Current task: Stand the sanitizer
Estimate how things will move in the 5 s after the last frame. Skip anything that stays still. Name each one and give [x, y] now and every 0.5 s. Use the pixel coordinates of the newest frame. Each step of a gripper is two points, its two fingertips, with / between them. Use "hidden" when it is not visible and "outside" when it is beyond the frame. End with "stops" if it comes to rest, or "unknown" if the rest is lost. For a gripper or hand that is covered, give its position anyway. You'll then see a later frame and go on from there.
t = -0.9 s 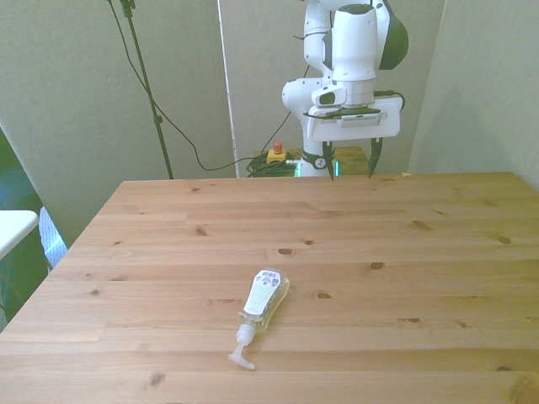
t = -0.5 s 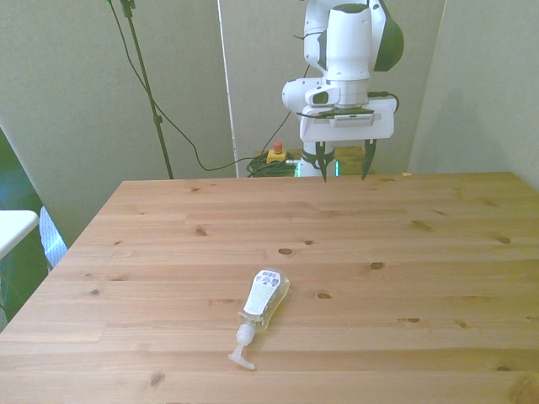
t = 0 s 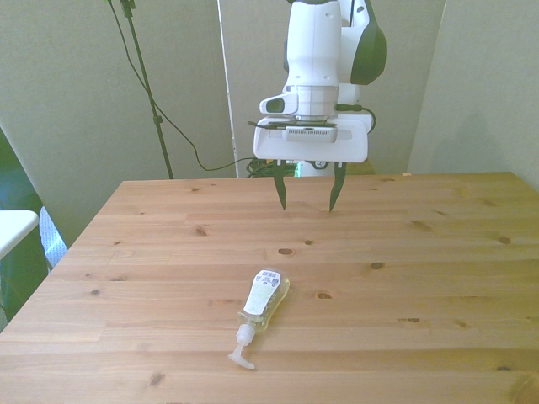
clear sanitizer pump bottle: [260, 311] [260, 311] [260, 311] [260, 311] [260, 311] [260, 311] [261, 311] [264, 314] [267, 316] [281, 302] [294, 288]
robot gripper: [285, 210]/[330, 211] [253, 247]/[305, 257] [239, 287]/[290, 300] [224, 326]/[276, 343] [218, 344]/[266, 361] [218, 347]/[258, 363] [221, 350]/[252, 362] [230, 351]/[251, 359] [239, 352]/[249, 356] [259, 310]/[268, 314] [278, 269]/[288, 273]

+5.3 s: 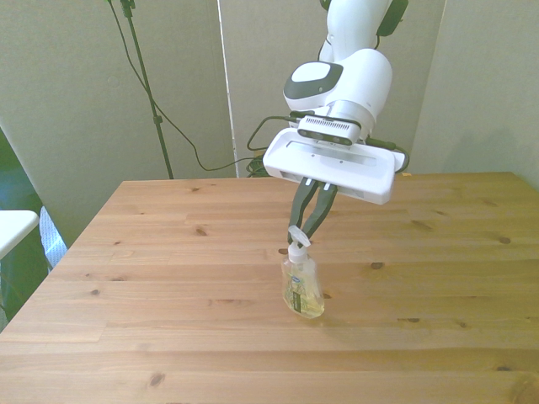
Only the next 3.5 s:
robot gripper: [290, 244]/[299, 247] [298, 239]/[306, 243] [295, 241]/[308, 245] [288, 239]/[317, 248] [282, 237]/[330, 252] [290, 232]/[342, 244] [299, 229]/[350, 235] [321, 226]/[370, 225]

